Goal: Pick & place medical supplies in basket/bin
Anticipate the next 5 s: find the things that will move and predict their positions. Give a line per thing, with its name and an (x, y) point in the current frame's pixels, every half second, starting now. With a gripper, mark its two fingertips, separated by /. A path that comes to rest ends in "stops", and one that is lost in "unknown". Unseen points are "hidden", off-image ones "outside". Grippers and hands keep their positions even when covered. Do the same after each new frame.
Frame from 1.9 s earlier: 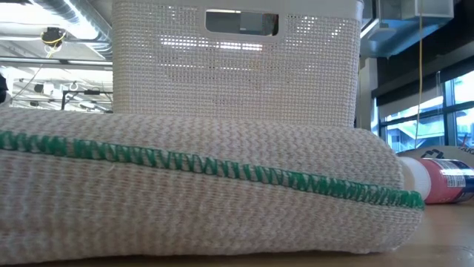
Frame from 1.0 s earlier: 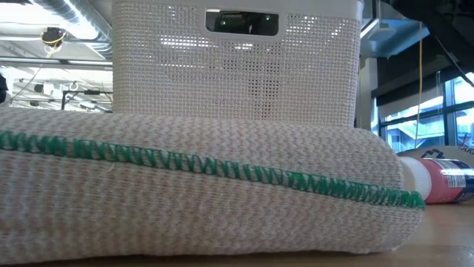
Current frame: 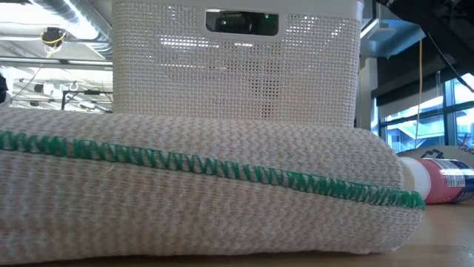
white woven plastic basket: (236, 93) (236, 93) (236, 93) (236, 93) (236, 93) (236, 93) (236, 93) (236, 93) (234, 93) (228, 95) (227, 96)
black robot gripper: (258, 122)/(273, 122) outside outside outside outside (421, 76)/(473, 65) (398, 91)/(465, 83) (382, 110)/(457, 109) (387, 140)/(449, 163) (388, 154)/(431, 185) (398, 163)/(430, 199)

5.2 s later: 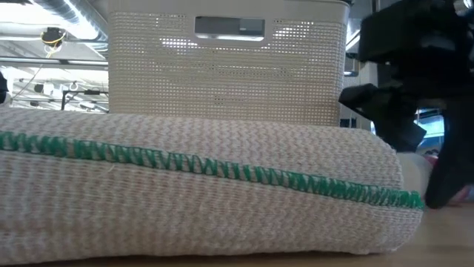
pink bottle with white cap: (434, 179) (384, 111) (334, 44) (291, 32) (257, 104) hidden hidden hidden hidden (207, 7) hidden
white woven plastic basket: (227, 96) (227, 96) (228, 96) (229, 96) (229, 96) (233, 98) (233, 98) (233, 98) (233, 98) (233, 98) (236, 99)
bandage roll with green stitching: (203, 186) (203, 186) (203, 186) (203, 186) (203, 186) (203, 186) (203, 186) (205, 186) (221, 188) stops
black robot gripper: (404, 167)/(432, 206) (358, 106)/(391, 127) (313, 44)/(350, 48) (275, 28)/(293, 20) (248, 80)/(212, 70) (231, 122)/(199, 116) (230, 124)/(198, 118) (237, 132)/(207, 126) (226, 116)/(198, 108) (241, 6)/(222, 0) outside

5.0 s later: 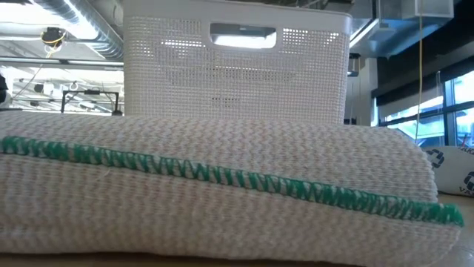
black robot gripper: outside outside (213, 59)/(226, 59) (218, 108)/(237, 108) (223, 126)/(242, 126) (222, 140)/(244, 140) (217, 147)/(249, 147) (213, 147)/(253, 147) (209, 146)/(255, 146) (207, 142)/(254, 142) (207, 137)/(252, 137)

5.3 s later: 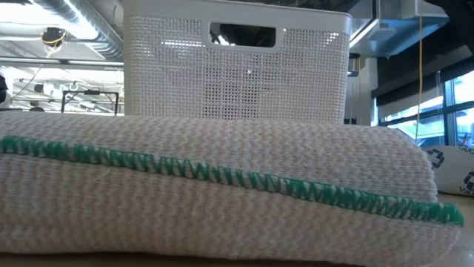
black robot gripper: (207, 133)/(250, 133) (211, 85)/(256, 82) outside (369, 30)/(379, 25) (368, 32)/(379, 27) (363, 24)/(373, 21) (361, 21)/(372, 18) (361, 21)/(372, 18) (361, 21)/(372, 18) (361, 22)/(372, 18) (354, 31)/(359, 20)

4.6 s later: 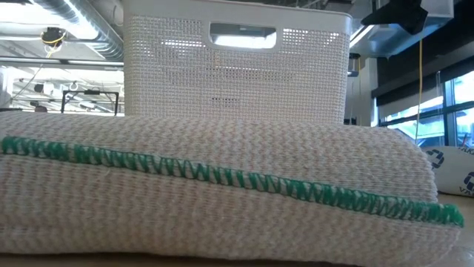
black robot gripper: (361, 22)/(372, 19) (353, 34)/(355, 18) (348, 44)/(344, 17) (347, 53)/(346, 28) (359, 57)/(351, 34) (372, 60)/(357, 40) (402, 79)/(411, 71) (443, 94)/(459, 97) (466, 110)/(473, 109) (472, 134)/(473, 132) (467, 162)/(473, 167)

